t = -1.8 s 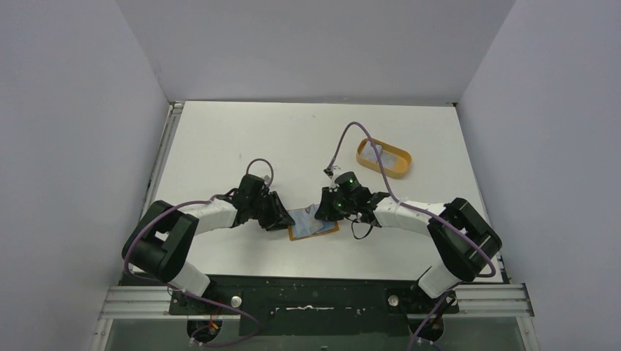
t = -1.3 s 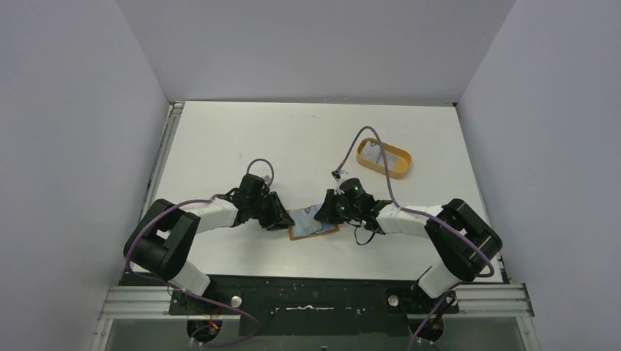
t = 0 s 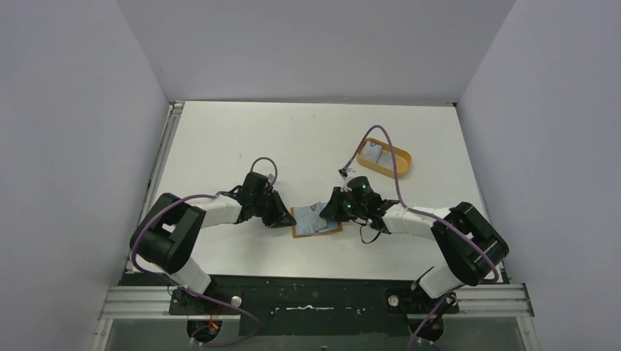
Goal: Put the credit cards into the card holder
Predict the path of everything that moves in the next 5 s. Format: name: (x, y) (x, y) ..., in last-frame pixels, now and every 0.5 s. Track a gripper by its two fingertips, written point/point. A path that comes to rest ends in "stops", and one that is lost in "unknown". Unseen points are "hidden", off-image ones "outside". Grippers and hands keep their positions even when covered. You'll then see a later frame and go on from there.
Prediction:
robot's left gripper: (295, 223)/(295, 223) (296, 223)/(296, 223) (297, 223)/(297, 223) (295, 224)/(300, 221) (295, 225)/(296, 225) (297, 225)/(297, 225) (300, 224)/(300, 224) (293, 226)/(298, 223) (276, 229)/(292, 221) (282, 218)/(297, 215) (276, 213)/(291, 209)
robot's right gripper: (321, 215)/(321, 215) (318, 218)/(318, 218) (312, 219)/(312, 219) (309, 220)/(317, 221) (308, 221)/(317, 222) (307, 223)/(316, 223) (306, 225)/(318, 225) (308, 219)/(333, 217) (317, 215)/(343, 210) (365, 191)/(386, 198) (380, 149)/(398, 162)

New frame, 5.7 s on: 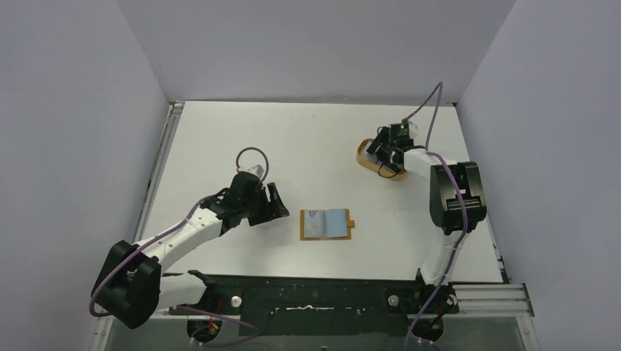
silver credit card: hidden (385, 160) (385, 160) (385, 160) (385, 160) (384, 160) (383, 160) (382, 159) (379, 159) (366, 160) (361, 196)
robot's left gripper: (273, 218)/(288, 213) (273, 220)/(288, 215) (273, 220)/(288, 216) (274, 221)/(288, 216) (274, 221)/(288, 217) (274, 221)/(288, 217) (274, 222)/(288, 217) (274, 221)/(288, 216) (274, 219)/(288, 214) (261, 216)/(282, 206) (290, 217)/(312, 216)
robot's right gripper: (370, 151)/(383, 160) (376, 153)/(386, 160) (374, 150)/(386, 160) (372, 149)/(384, 159) (373, 153)/(381, 159) (375, 155)/(379, 158) (380, 157)/(381, 158) (382, 155)/(382, 155) (383, 154)/(383, 154) (379, 144)/(379, 144) (363, 192)/(363, 192)

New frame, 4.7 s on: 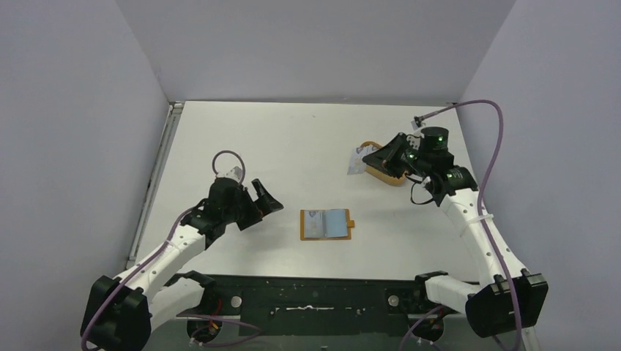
silver credit card: (360, 160) (362, 216) (360, 228) (358, 229) (355, 229) (353, 231) (350, 232) (343, 233) (334, 234) (323, 234) (323, 220)
robot's left gripper: (263, 218)/(282, 206) (308, 209)/(330, 212) (321, 212)/(339, 214) (324, 213)/(339, 216) (327, 215)/(331, 216) (327, 216)/(328, 216) (327, 216)/(327, 216) (320, 215)/(330, 218) (311, 206)/(326, 209) (292, 218)/(306, 218) (284, 223)/(298, 221)
robot's right gripper: (364, 159)/(364, 159) (367, 219)/(367, 219) (363, 227)/(363, 227) (361, 226)/(361, 226) (358, 226)/(358, 226) (356, 228)/(356, 228) (352, 228)/(352, 228) (344, 229)/(344, 229) (337, 229)/(337, 229) (324, 232)/(324, 232) (325, 218)/(325, 218)

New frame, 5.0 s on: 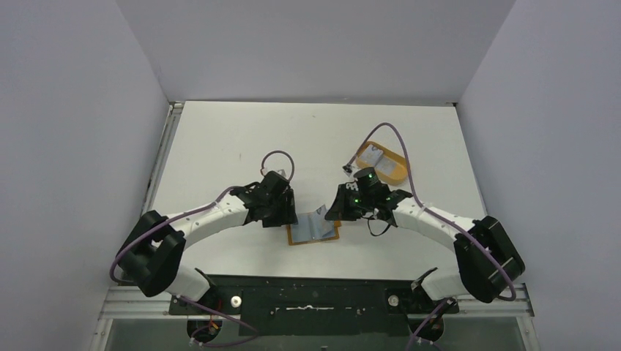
silver credit card: (323, 219) (319, 226) (316, 228) (316, 228) (312, 228) (309, 227) (314, 222) (314, 225) (311, 228) (307, 229) (304, 229)
robot's left gripper: (283, 224)/(296, 222) (276, 230)/(285, 227) (280, 229)/(289, 226) (281, 229)/(289, 226) (284, 229)/(292, 225) (285, 228)/(293, 225) (276, 228)/(283, 225) (274, 229)/(282, 227) (277, 229)/(284, 226) stops
robot's right gripper: (326, 217)/(326, 217) (322, 222)/(322, 222) (319, 224)/(319, 224) (319, 224)/(319, 224) (316, 224)/(316, 224) (313, 224)/(313, 224) (317, 218)/(317, 218) (317, 221)/(317, 221) (316, 224)/(316, 224) (312, 226)/(312, 226) (308, 225)/(308, 225)

